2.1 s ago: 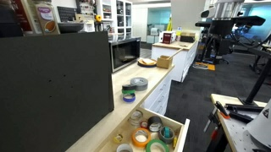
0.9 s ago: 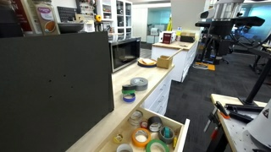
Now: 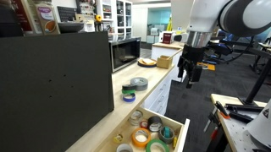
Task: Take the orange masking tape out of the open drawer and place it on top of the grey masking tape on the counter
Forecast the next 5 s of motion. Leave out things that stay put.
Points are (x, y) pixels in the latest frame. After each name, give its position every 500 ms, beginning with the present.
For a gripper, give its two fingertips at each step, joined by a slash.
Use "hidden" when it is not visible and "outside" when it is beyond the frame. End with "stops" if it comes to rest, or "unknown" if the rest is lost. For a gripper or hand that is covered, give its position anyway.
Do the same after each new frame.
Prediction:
gripper: (180, 77)/(188, 86) (171, 91)/(178, 102) (171, 91)/(178, 102) (169, 103)/(175, 116) (157, 118)/(163, 132) (156, 119)/(162, 134) (159, 126)/(165, 140) (153, 133)/(158, 148) (147, 137)/(151, 150) (142, 139)/outside (141, 140)/outside

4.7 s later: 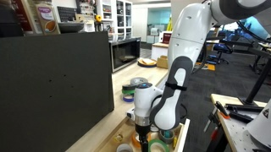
orange masking tape roll: (141, 138) (141, 139) (141, 139) (141, 139) (141, 138) (142, 134) (144, 123) (144, 108) (145, 90) (144, 83) (142, 80)
gripper: (141, 140)/outside (141, 141)/outside (142, 143)/(143, 150) (142, 144)/(142, 147) (142, 147)/(143, 150) (144, 141)/(145, 144) (147, 131)/(148, 133) (146, 113)/(147, 115) (146, 93)/(146, 95) (144, 86)/(144, 88) (140, 83)/(139, 84)

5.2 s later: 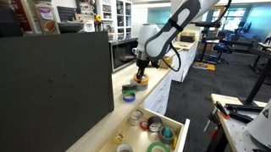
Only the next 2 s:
gripper: (140, 81)/(139, 82) (139, 82)/(138, 83) (138, 81)/(136, 84) (139, 76)/(136, 83) (149, 77)/(147, 83)

